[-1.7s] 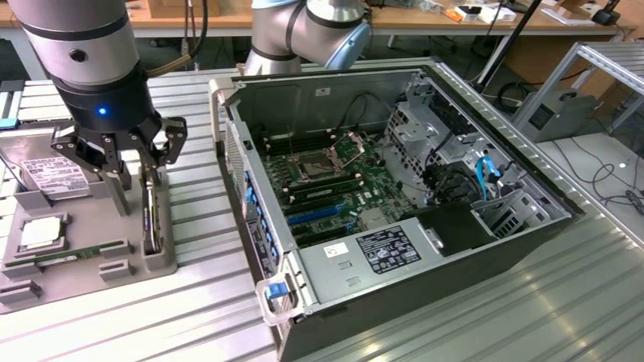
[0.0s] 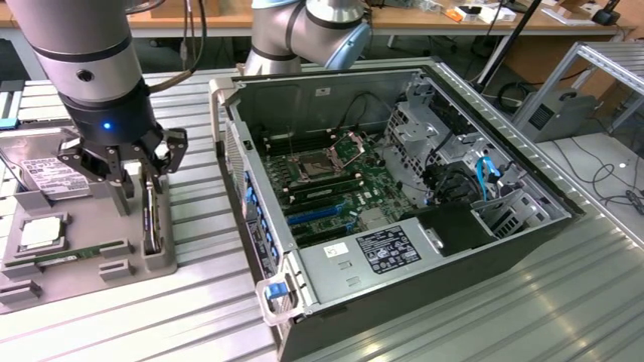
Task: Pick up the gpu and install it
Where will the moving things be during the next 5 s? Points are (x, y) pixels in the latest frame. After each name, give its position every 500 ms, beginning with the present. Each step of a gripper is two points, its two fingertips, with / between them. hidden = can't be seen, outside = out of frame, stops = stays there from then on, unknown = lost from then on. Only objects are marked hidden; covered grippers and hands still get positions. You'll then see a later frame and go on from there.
gripper: (157, 188)/(131, 192) (159, 192)/(134, 196) (161, 195)/(136, 198) (161, 195)/(137, 199) (161, 193)/(137, 197) (161, 195)/(137, 199) (161, 198)/(137, 202) (161, 199)/(137, 204) (161, 202)/(137, 206) (161, 202)/(137, 206) (156, 203)/(143, 206)

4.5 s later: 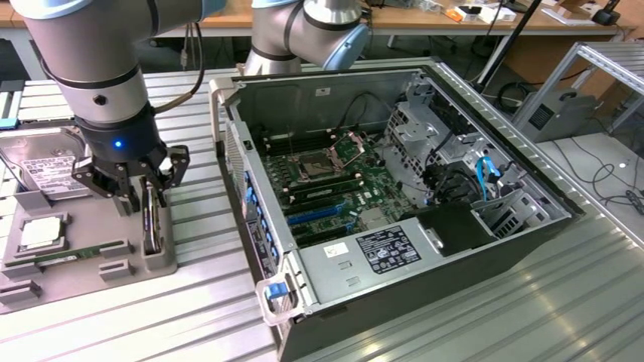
black graphics card: (152, 212) (152, 212) (152, 212) (152, 212) (152, 212) (151, 211) (149, 209) (148, 206) (147, 203) (145, 200) (143, 196)
gripper: (161, 202)/(137, 206) (156, 203)/(143, 206) (156, 203)/(143, 206) (156, 203)/(143, 206) (156, 203)/(143, 205) (155, 201)/(143, 203) (154, 199)/(142, 201) (153, 195)/(140, 198) (153, 193)/(139, 195) (151, 188)/(138, 190) (150, 183)/(136, 186)

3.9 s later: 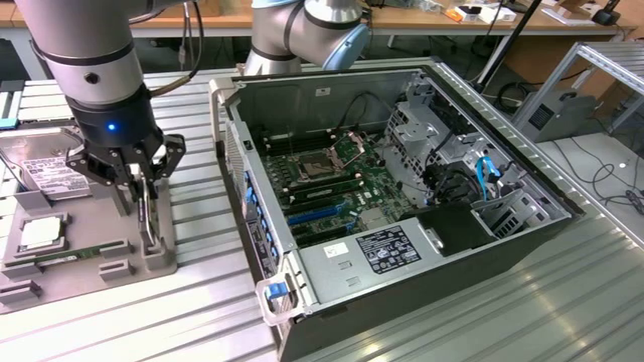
black graphics card: (147, 204) (145, 200) (144, 197) (142, 193) (141, 190) (140, 187) (139, 184) (138, 181) (137, 177) (135, 173) (134, 170)
gripper: (153, 193)/(140, 195) (152, 190)/(138, 192) (150, 184)/(136, 186) (149, 180)/(135, 182) (147, 175)/(133, 177) (146, 172)/(132, 174) (145, 168)/(131, 170) (144, 165)/(129, 167) (143, 161)/(128, 163) (141, 157)/(127, 159) (140, 153)/(125, 155)

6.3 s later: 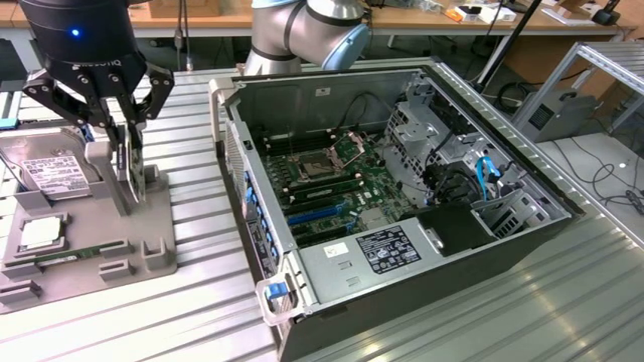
black graphics card: (131, 159) (129, 155) (128, 151) (127, 147) (125, 143) (123, 138) (122, 135) (119, 129) (118, 125) (117, 121) (115, 117)
gripper: (137, 142)/(121, 144) (136, 138)/(120, 140) (134, 135)/(118, 137) (133, 130)/(117, 132) (132, 125)/(115, 127) (131, 122)/(114, 123) (129, 117)/(112, 119) (127, 111)/(110, 112) (126, 107)/(108, 108) (124, 102)/(107, 103) (123, 98)/(105, 99)

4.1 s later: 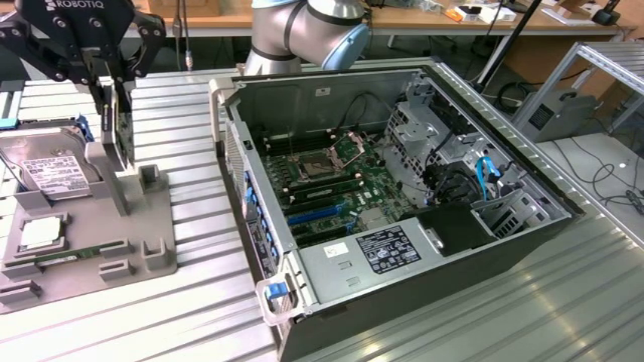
black graphics card: (118, 124) (116, 120) (115, 116) (113, 111) (111, 106) (109, 102) (107, 97) (105, 92) (103, 87) (101, 82) (99, 76)
gripper: (126, 106)/(108, 107) (124, 101)/(106, 103) (123, 97)/(105, 98) (121, 92)/(103, 93) (119, 85)/(101, 87) (118, 81)/(99, 82) (116, 76)/(97, 77) (115, 71)/(95, 72) (113, 66)/(94, 67) (111, 61)/(92, 62) (110, 55)/(89, 56)

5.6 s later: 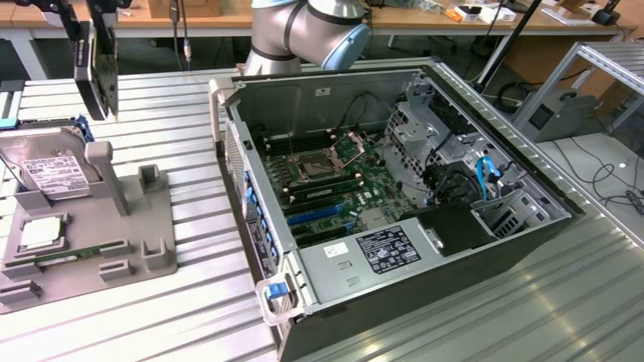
black graphics card: (97, 68) (94, 60) (91, 55) (89, 51) (88, 46) (85, 40) (83, 34) (81, 28) (79, 22) (76, 16) (74, 10)
gripper: (107, 48)/(87, 48) (105, 40)/(84, 40) (103, 35)/(82, 35) (102, 29)/(80, 29) (100, 24)/(78, 25) (99, 19)/(76, 20) (96, 11)/(73, 11) (94, 6)/(71, 6) (93, 1)/(70, 1) outside outside

